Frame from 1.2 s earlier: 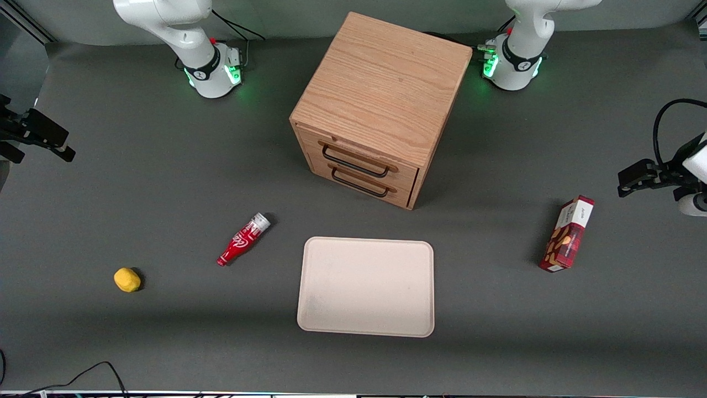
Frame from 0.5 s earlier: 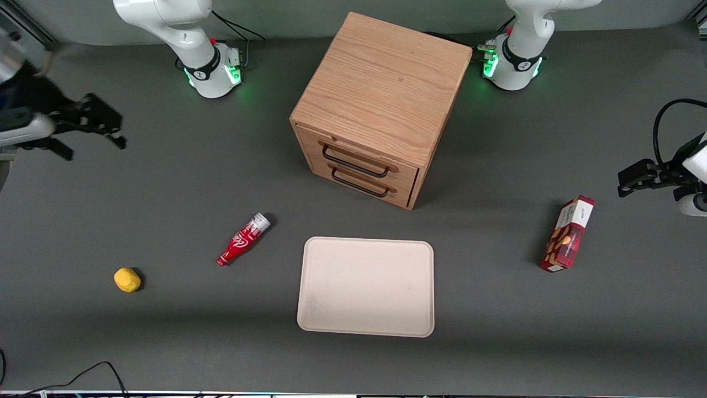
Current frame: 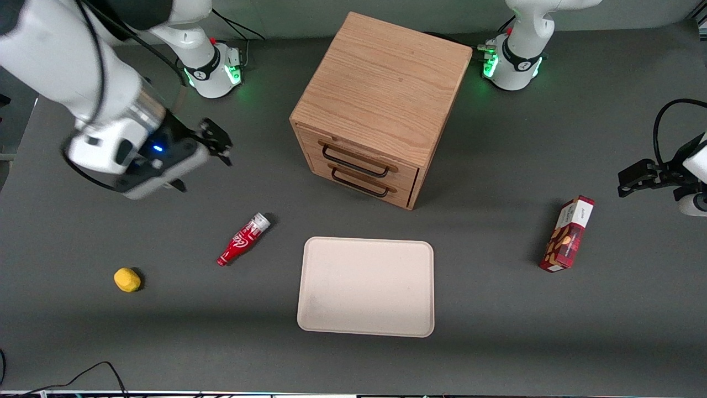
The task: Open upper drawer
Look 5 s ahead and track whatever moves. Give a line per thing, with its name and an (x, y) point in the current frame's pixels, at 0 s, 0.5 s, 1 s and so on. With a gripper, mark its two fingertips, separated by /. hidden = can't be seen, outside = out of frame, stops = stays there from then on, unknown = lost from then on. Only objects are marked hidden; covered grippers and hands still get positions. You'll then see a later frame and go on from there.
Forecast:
upper wooden drawer: (374, 119) (374, 119) (374, 119) (374, 119) (374, 119) (368, 132) (354, 157) (341, 182) (337, 190) stops
gripper: (187, 187)/(228, 164) (276, 209)/(308, 181) (321, 199)/(346, 170) (333, 196)/(354, 165) (341, 196)/(360, 166) (331, 216)/(350, 186) (313, 246)/(333, 215) (292, 270)/(313, 239) (281, 280)/(303, 248) (287, 272)/(312, 243) (277, 254)/(306, 227)

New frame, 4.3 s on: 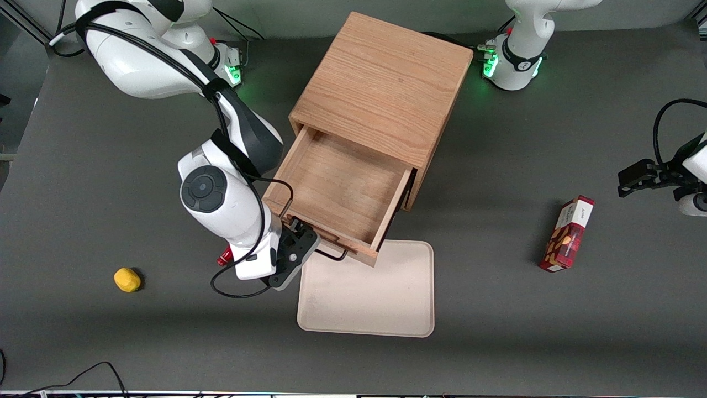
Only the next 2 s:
gripper: (284, 276)/(308, 246) (286, 263)/(313, 235) (205, 236)/(242, 210) (92, 175)/(143, 170) outside/(37, 162)

